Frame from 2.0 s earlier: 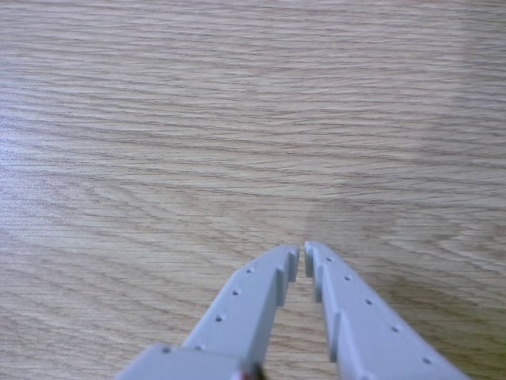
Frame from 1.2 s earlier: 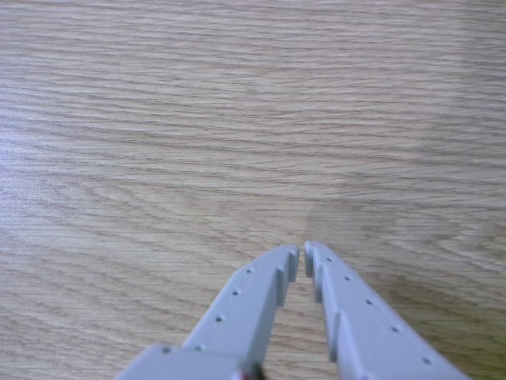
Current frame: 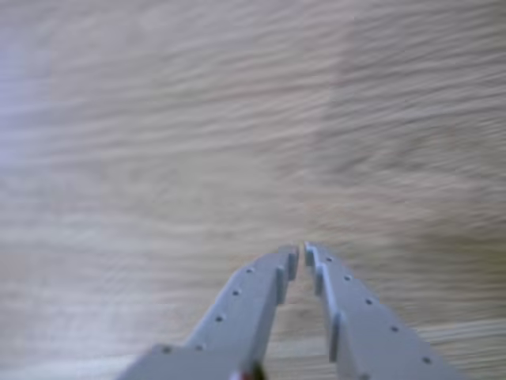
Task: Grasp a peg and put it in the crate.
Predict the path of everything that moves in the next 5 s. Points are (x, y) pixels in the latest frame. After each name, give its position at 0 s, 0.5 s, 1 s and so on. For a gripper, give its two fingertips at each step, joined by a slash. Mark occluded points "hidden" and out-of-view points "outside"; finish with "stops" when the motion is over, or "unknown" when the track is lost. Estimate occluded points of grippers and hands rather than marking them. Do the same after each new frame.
blue clothes peg: hidden hidden (274, 206) (244, 219) (258, 235) (281, 236) (291, 236) (292, 237) (292, 236) (292, 244) (294, 257)
white gripper: (296, 248)/(308, 245) (280, 245)/(307, 244) (263, 243)/(307, 244) (238, 242)/(307, 245) (235, 242)/(307, 245) (260, 244)/(308, 245) (273, 245)/(310, 245) (274, 245)/(310, 246) (273, 244)/(310, 245) (279, 244)/(308, 244) (289, 246)/(307, 243)

